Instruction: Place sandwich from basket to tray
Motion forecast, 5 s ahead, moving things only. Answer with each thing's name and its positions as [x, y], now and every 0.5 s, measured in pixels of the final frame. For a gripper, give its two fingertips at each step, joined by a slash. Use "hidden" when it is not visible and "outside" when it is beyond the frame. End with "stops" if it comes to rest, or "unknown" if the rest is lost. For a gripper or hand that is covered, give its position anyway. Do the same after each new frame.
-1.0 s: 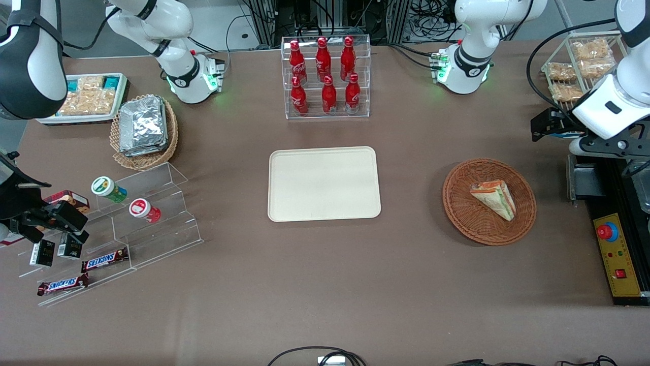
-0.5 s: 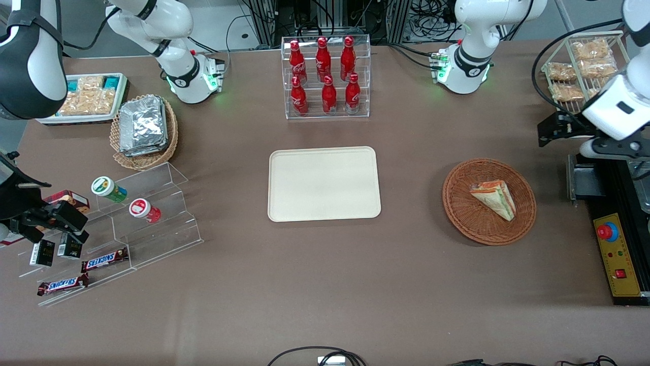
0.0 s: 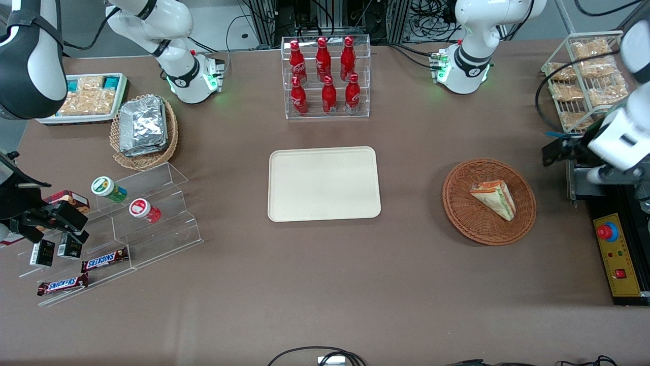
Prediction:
wrapped triangular sandwich: [495, 198] [495, 198] [495, 198] [495, 198] [495, 198] [495, 198] [495, 198] [499, 197] [479, 196] [443, 194] [399, 187]
gripper: [546, 163]/[587, 162] [532, 178]/[566, 173] [516, 188]/[543, 176] [506, 191]/[529, 175] [497, 197]/[517, 180] [490, 202]/[508, 185] [489, 201]/[501, 189] [494, 198]/[499, 193] [496, 191]/[501, 188] [441, 188]/[447, 186] [392, 173]/[398, 173]

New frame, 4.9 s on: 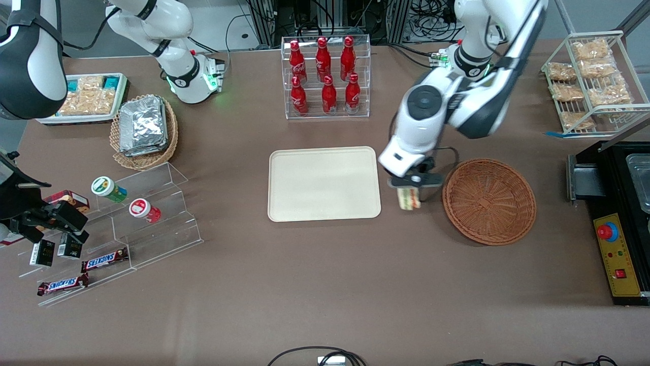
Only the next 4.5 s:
wrapped triangular sandwich: [408, 190] [376, 179] [362, 175] [356, 172] [355, 172] hidden [355, 172] stops
gripper: [404, 178]/[410, 177] [373, 167]/[378, 167] [358, 165]/[363, 166] [353, 166]/[358, 166] [344, 168]/[364, 169] [340, 177]/[367, 177] [358, 201]/[387, 195] [392, 212]/[422, 201] [438, 207]/[470, 197] [477, 190]/[513, 182]

